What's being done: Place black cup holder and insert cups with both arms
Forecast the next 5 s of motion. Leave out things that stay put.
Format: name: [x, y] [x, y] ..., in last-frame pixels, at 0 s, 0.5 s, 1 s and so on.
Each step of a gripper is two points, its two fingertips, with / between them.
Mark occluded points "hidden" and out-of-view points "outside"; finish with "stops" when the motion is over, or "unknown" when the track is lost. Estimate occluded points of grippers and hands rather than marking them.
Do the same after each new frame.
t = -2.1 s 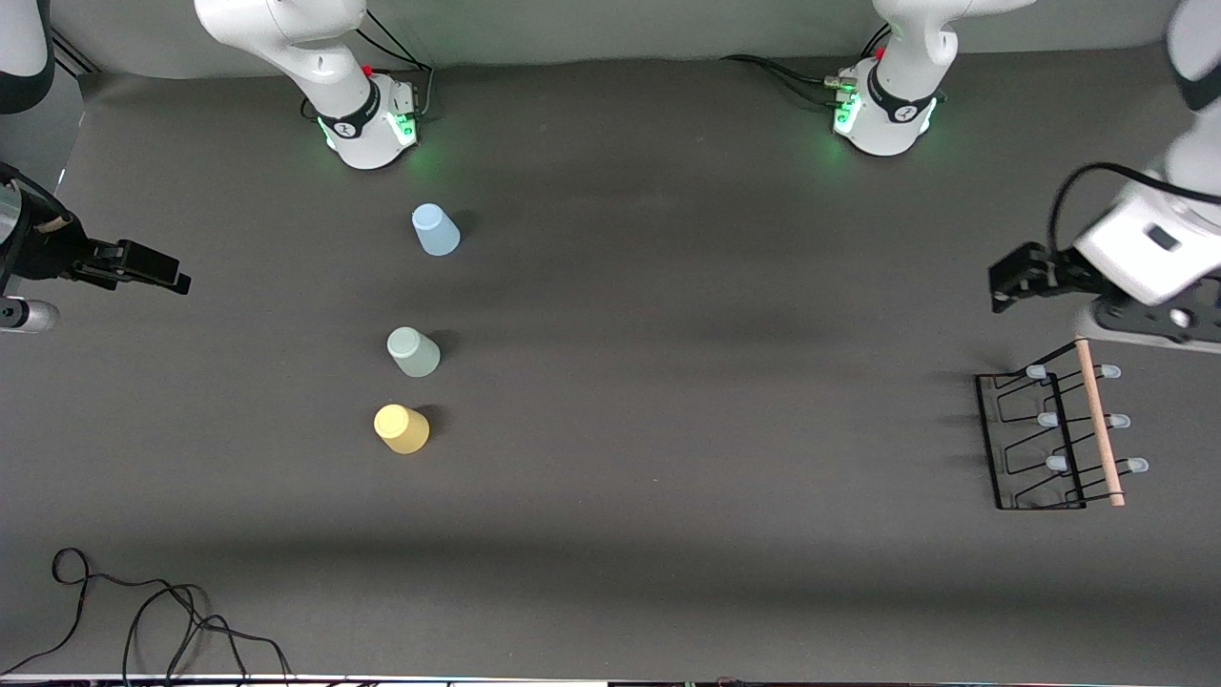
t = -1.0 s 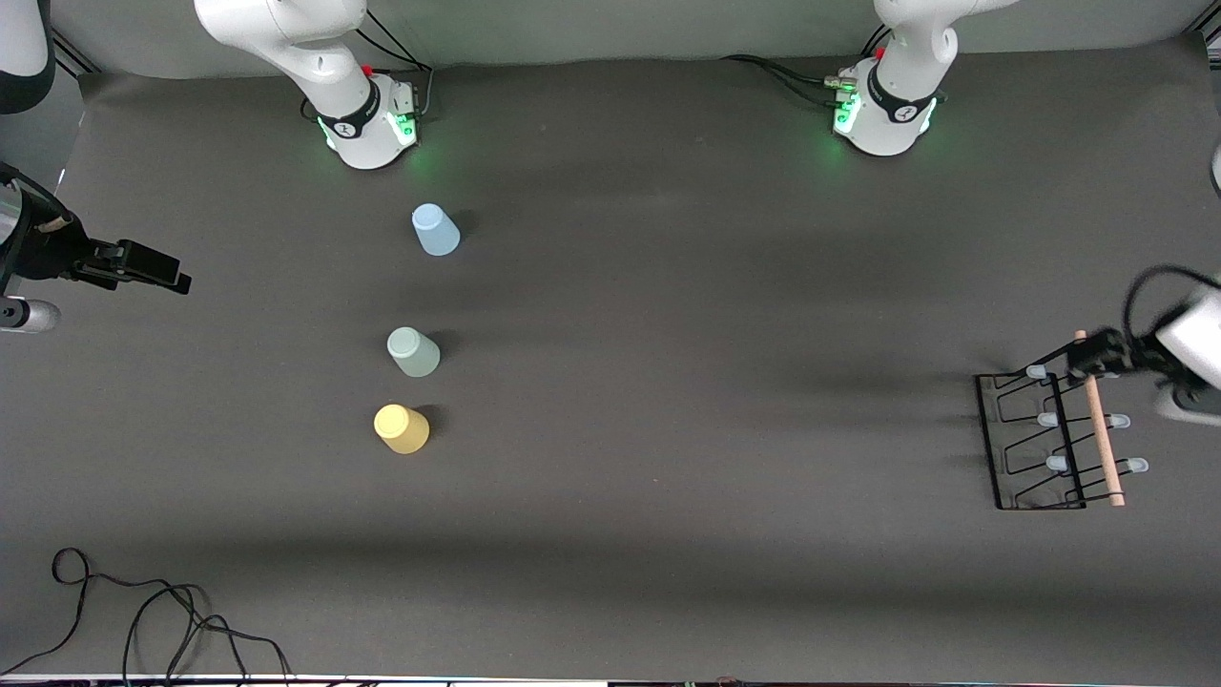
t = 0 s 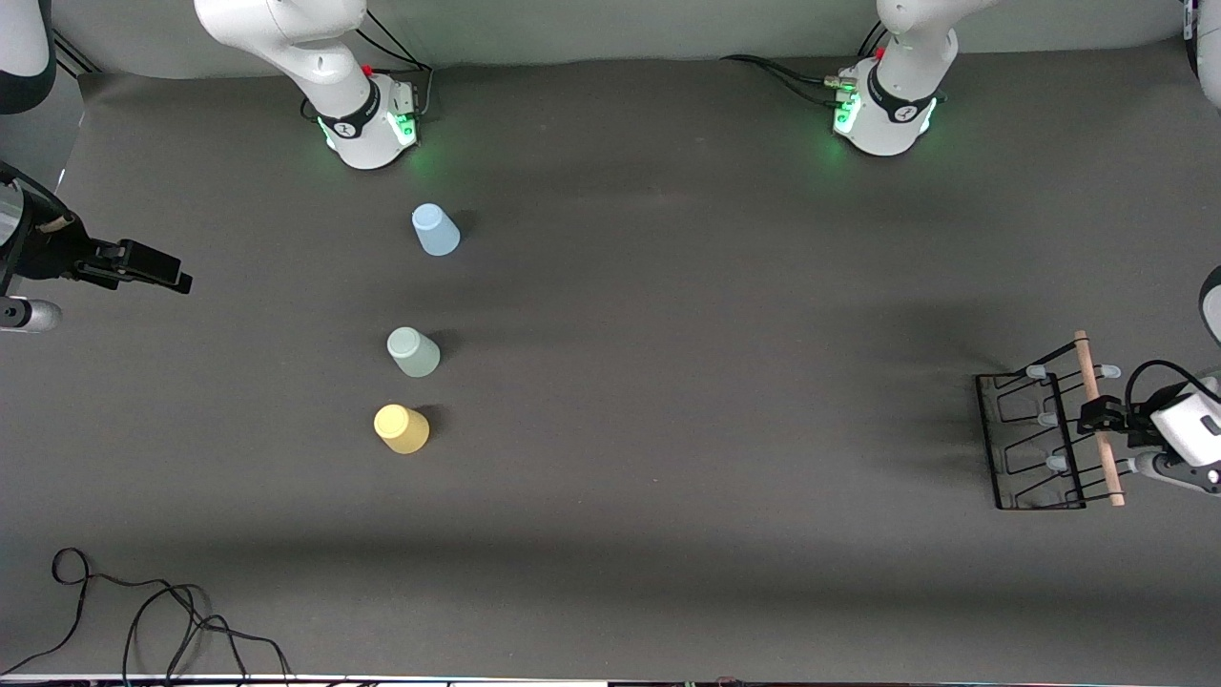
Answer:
black wire cup holder with wooden handle: [1055, 433] [1060, 438] [1041, 445] [860, 418] [699, 367] [622, 363] [599, 363] stops
robot's left gripper: [1083, 427]/[1131, 440] [1084, 426]/[1092, 428] [1099, 433]/[1107, 435] [874, 411]/[881, 411] [694, 346]/[701, 345] [605, 344]/[611, 344] [580, 356]/[586, 356] [573, 354]/[586, 354] [568, 343]/[618, 340] [657, 335]/[721, 325] [801, 344]/[877, 334]
robot's right gripper: [121, 283]/[187, 286] [121, 282]/[188, 286] [122, 282]/[188, 286] [173, 275]/[239, 285] [252, 293]/[313, 302] [327, 316]/[380, 326] [364, 332]/[411, 344] [377, 343]/[422, 354] [377, 336]/[423, 348] [387, 337]/[421, 346] [376, 322]/[410, 332]

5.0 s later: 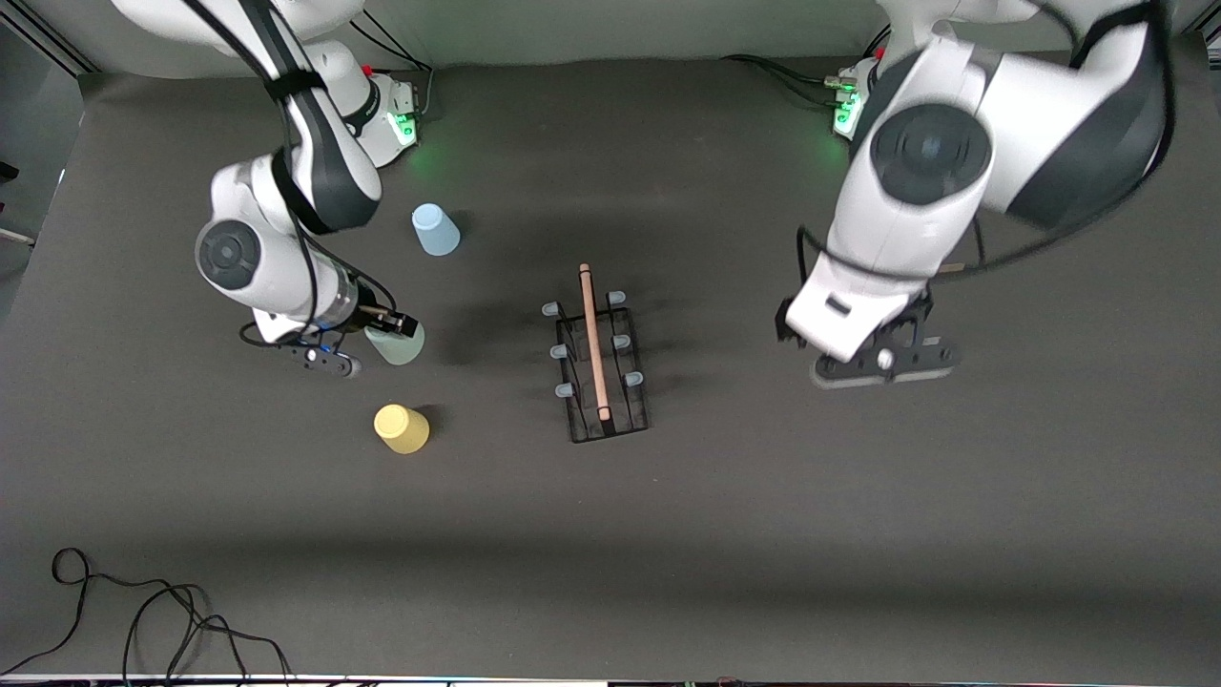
pale green cup: [395, 338] [488, 302] [534, 302] [551, 321] stops
yellow cup: [401, 427] [401, 427] [401, 427] [401, 427] [401, 427] [401, 427] [401, 427] [410, 420] [444, 380] [517, 362] [534, 377]
robot's left gripper: [804, 339]/[880, 330] [886, 281]/[969, 273] [994, 283]/[1085, 284] [1058, 273]/[1157, 275] [1027, 312]/[1114, 321] [1020, 313]/[1106, 323] [1024, 313]/[1112, 322] [1023, 313]/[1110, 323] [1032, 314]/[1121, 323] stops
robot's right gripper: [376, 320]/[410, 330] [480, 273]/[513, 289] [526, 267]/[558, 283] [527, 281]/[569, 305] [422, 325]/[473, 342] [353, 390]/[402, 401] [369, 418]/[414, 430] [387, 419]/[419, 427] [415, 367]/[449, 378] [498, 353]/[533, 370] [532, 383]/[566, 401]

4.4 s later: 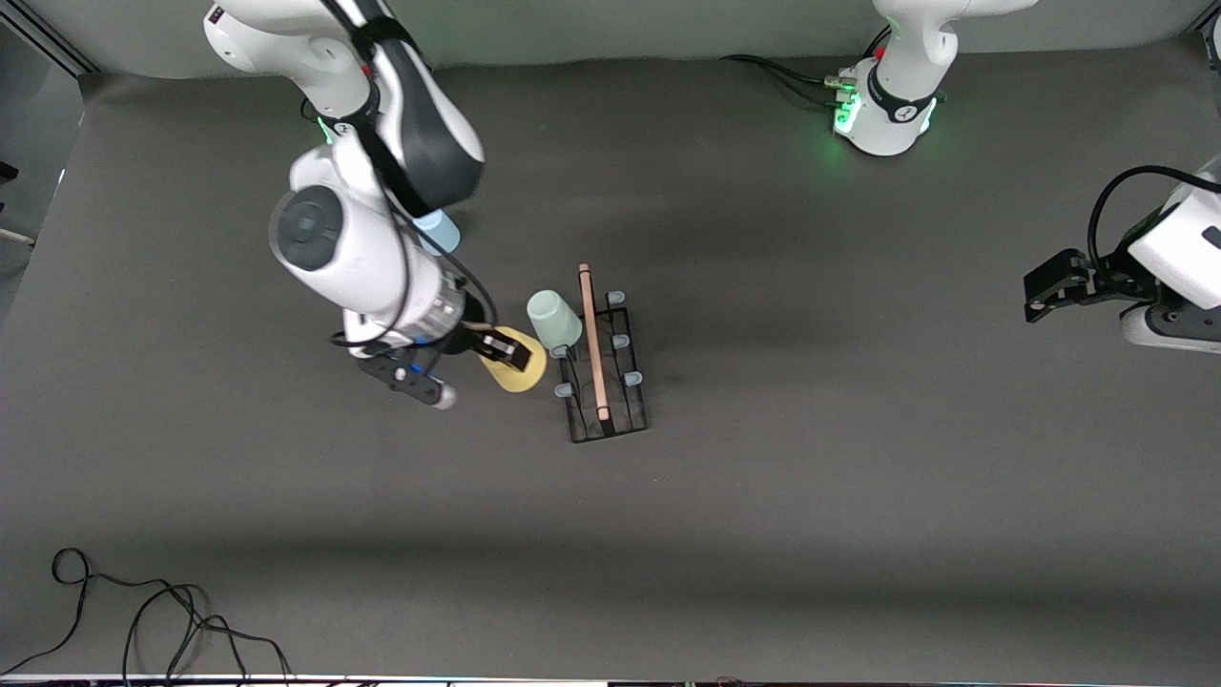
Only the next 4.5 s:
yellow cup: [513, 359] [531, 374] [548, 388] [565, 403] stops
robot's left gripper: [1032, 314]/[1120, 323] [1032, 315]/[1120, 324] [1033, 318]/[1122, 326] [1029, 320]/[1118, 329] [1021, 326]/[1110, 335] [1020, 330]/[1108, 340] [1031, 334]/[1119, 341] [1051, 334]/[1141, 341] [1068, 332]/[1159, 339] [1062, 330]/[1146, 337]
robot's right gripper: [486, 348]/[521, 364] [527, 380]/[561, 398] [543, 387]/[577, 406] [516, 374]/[566, 401] [353, 324]/[412, 345] [197, 286]/[258, 307] [131, 274]/[196, 290] [136, 275]/[202, 290] [127, 281]/[195, 294] [105, 279]/[174, 284]

